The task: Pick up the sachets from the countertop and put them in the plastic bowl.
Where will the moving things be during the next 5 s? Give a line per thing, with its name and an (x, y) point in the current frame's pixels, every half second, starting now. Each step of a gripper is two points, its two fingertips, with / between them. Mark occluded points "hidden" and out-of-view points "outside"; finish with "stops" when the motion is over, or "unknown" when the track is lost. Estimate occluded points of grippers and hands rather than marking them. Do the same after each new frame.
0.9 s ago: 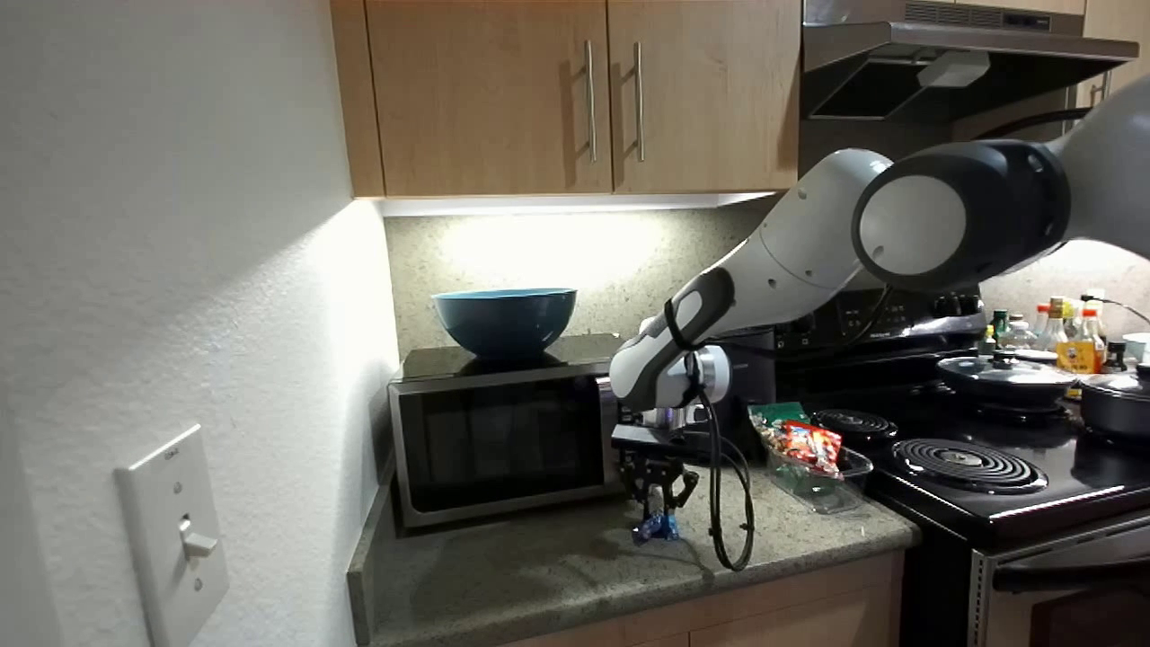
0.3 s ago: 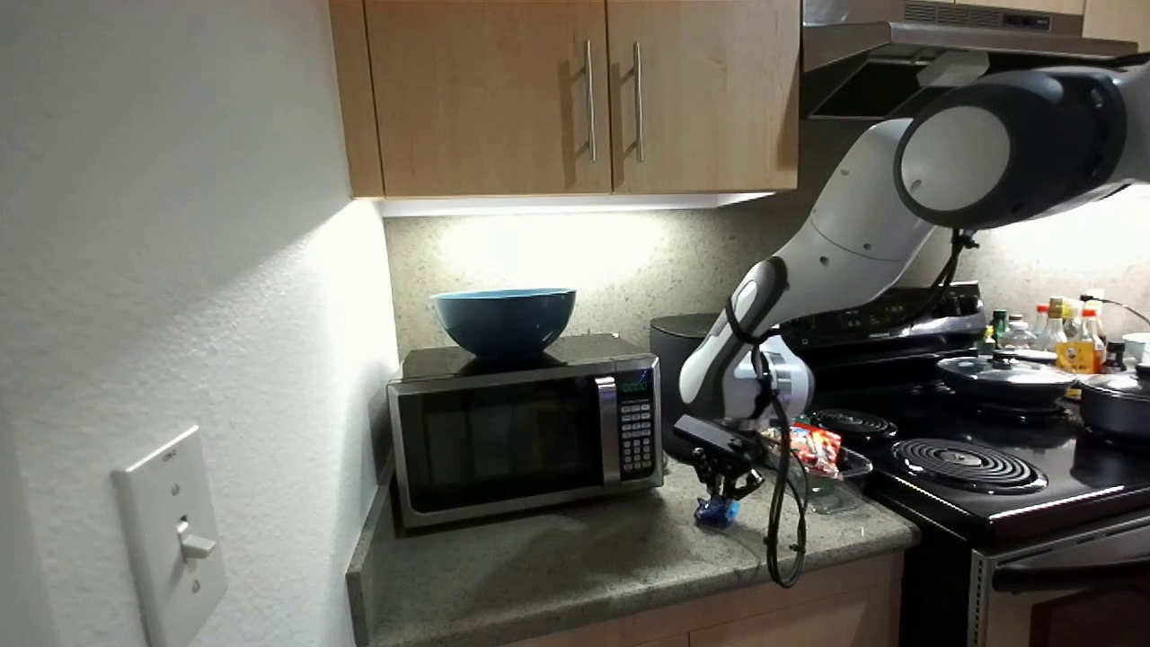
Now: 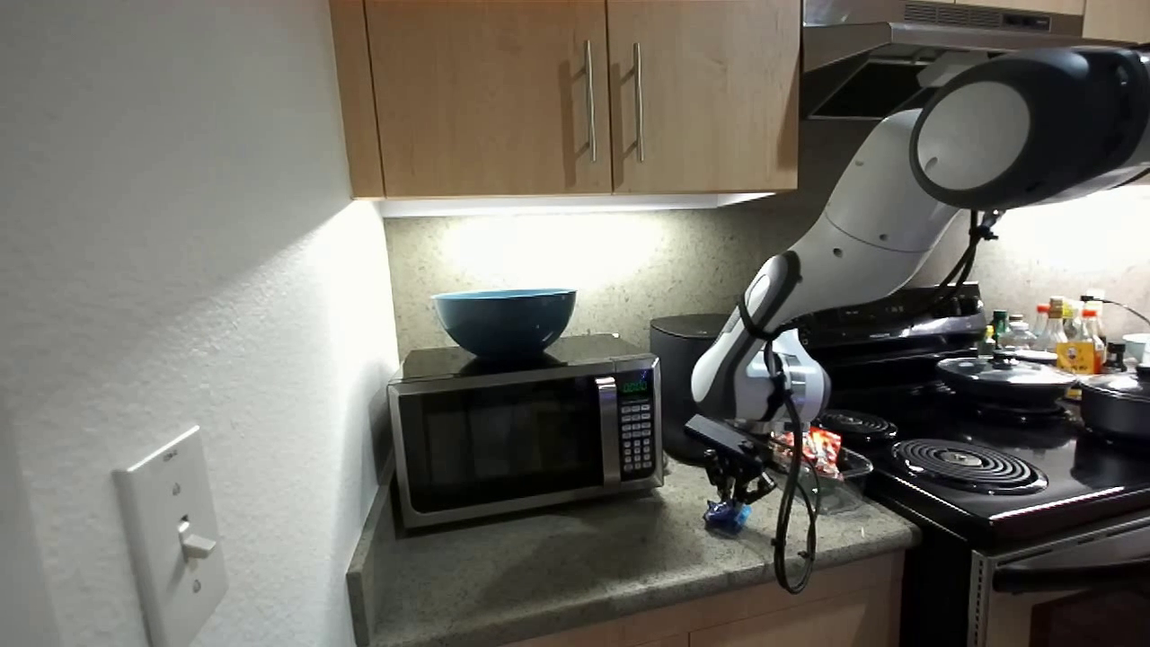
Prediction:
blue sachet: (726, 516) (743, 486) (789, 473) (784, 474) (737, 473) (735, 456) (753, 459) (764, 440) (789, 421) (811, 419) (810, 432)
gripper: (732, 515)/(725, 511) (748, 488)/(742, 484) (802, 476)/(796, 471) (801, 477)/(796, 471) (741, 477)/(736, 472) (749, 457)/(744, 452) (760, 463)/(756, 458) (763, 453)/(759, 448) (810, 422)/(806, 417) (839, 423)/(836, 417) (798, 445)/(796, 439)

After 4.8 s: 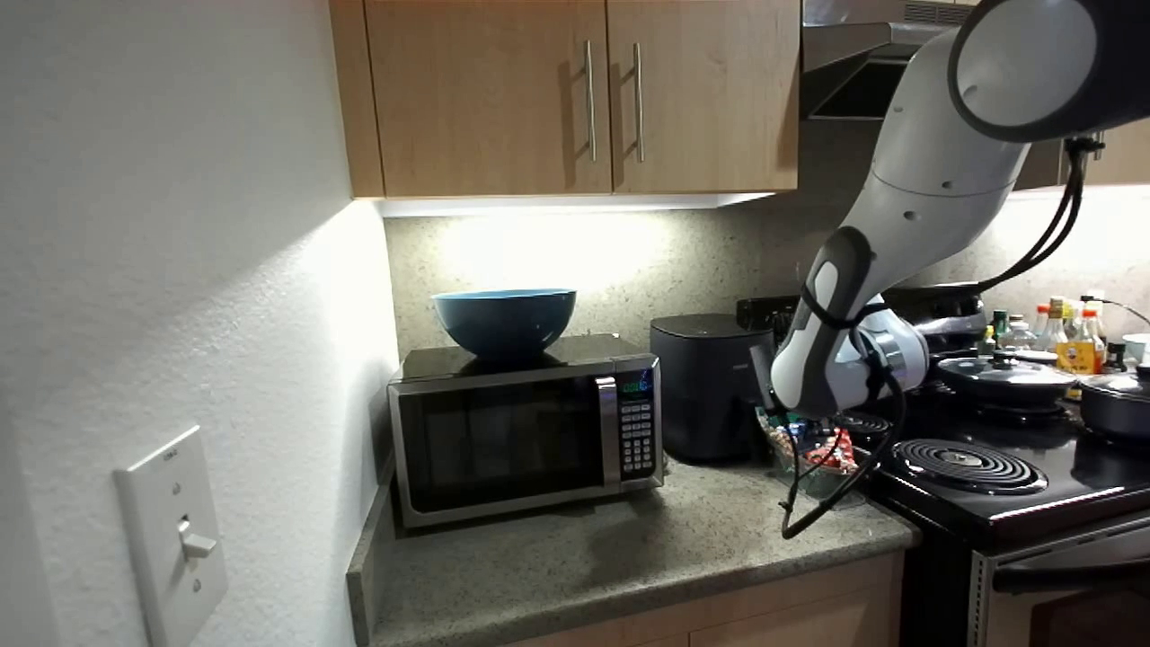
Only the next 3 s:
blue sachet: (807, 428) (814, 438) (818, 444) (820, 447) (825, 456) stops
gripper: (811, 439)/(809, 433) (811, 446)/(810, 440) (834, 448)/(833, 442) (825, 460)/(820, 435) (823, 457)/(815, 418) (803, 450)/(793, 411) (804, 451)/(793, 411)

